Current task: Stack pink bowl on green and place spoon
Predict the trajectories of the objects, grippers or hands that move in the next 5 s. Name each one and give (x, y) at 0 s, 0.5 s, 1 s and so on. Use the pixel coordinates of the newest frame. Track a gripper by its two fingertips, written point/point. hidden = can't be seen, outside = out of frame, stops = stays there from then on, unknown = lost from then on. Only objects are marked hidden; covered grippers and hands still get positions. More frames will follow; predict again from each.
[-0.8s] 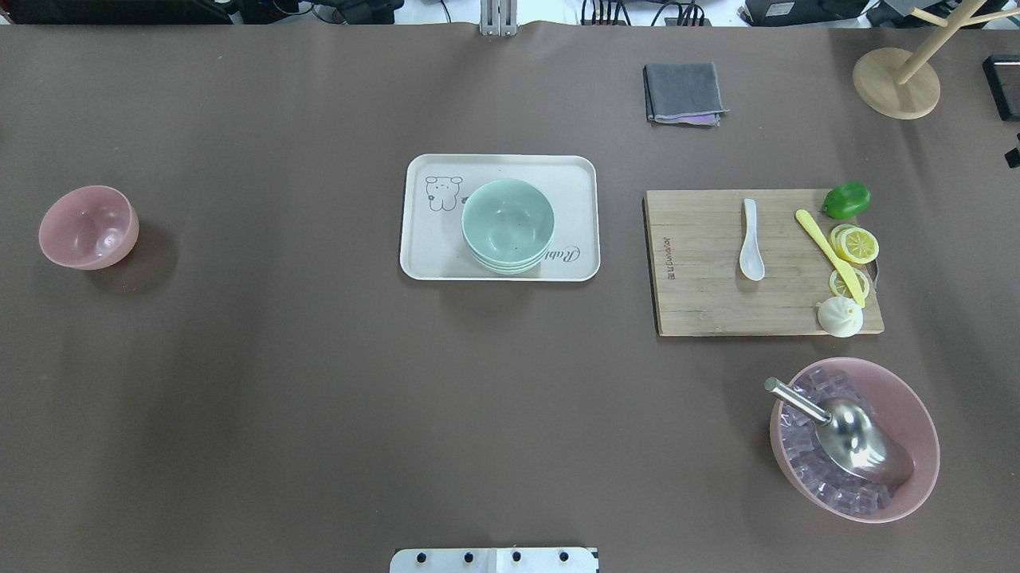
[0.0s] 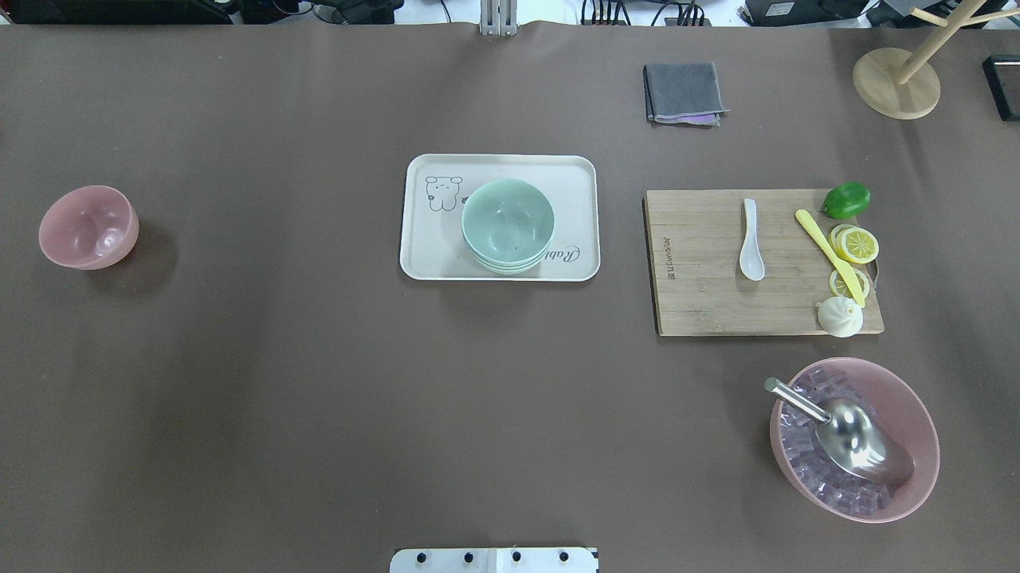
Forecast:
robot's left gripper: outside outside outside outside outside outside outside/(34, 193) (8, 190)/(61, 193) (19, 189)/(71, 192) (29, 206)/(78, 209) (57, 222)/(78, 223)
robot's right gripper: outside outside outside outside (1017, 182)/outside (913, 185)/(971, 185) (788, 225)/(845, 224) (751, 252)/(808, 252) (728, 244)/(784, 245) (734, 245)/(767, 246) (753, 238)/(754, 238)

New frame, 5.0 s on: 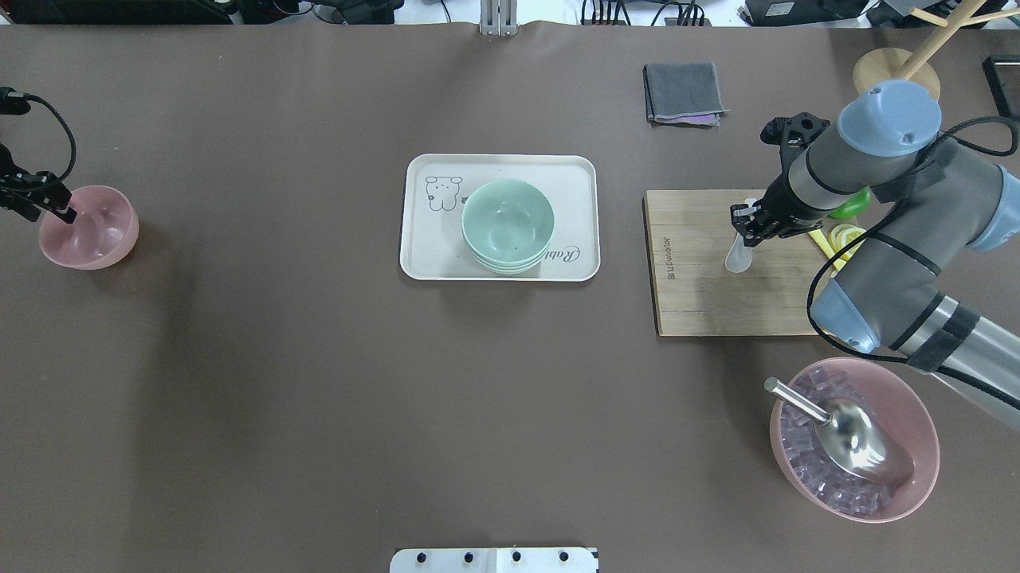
small pink bowl: (89, 228) (132, 190) (273, 162) (427, 135) (498, 191) (509, 211) (508, 220) stops
white ceramic spoon: (743, 239) (750, 216) (751, 189) (752, 161) (696, 143) (596, 150) (505, 169) (512, 204) stops
robot's left gripper: (58, 222)/(78, 223) (95, 199)/(98, 199) (252, 152)/(255, 151) (414, 160)/(417, 159) (462, 210)/(465, 209) (447, 226)/(485, 216) (343, 195)/(401, 179) (294, 171)/(351, 155) (242, 134)/(298, 114) (53, 128)/(106, 127) outside
robot's right gripper: (753, 238)/(754, 238) (760, 220)/(761, 220) (764, 174)/(766, 174) (757, 160)/(758, 160) (705, 149)/(706, 149) (618, 146)/(619, 146) (512, 168)/(514, 168) (519, 191)/(557, 207) (691, 110)/(748, 135) (933, 121)/(992, 126) outside

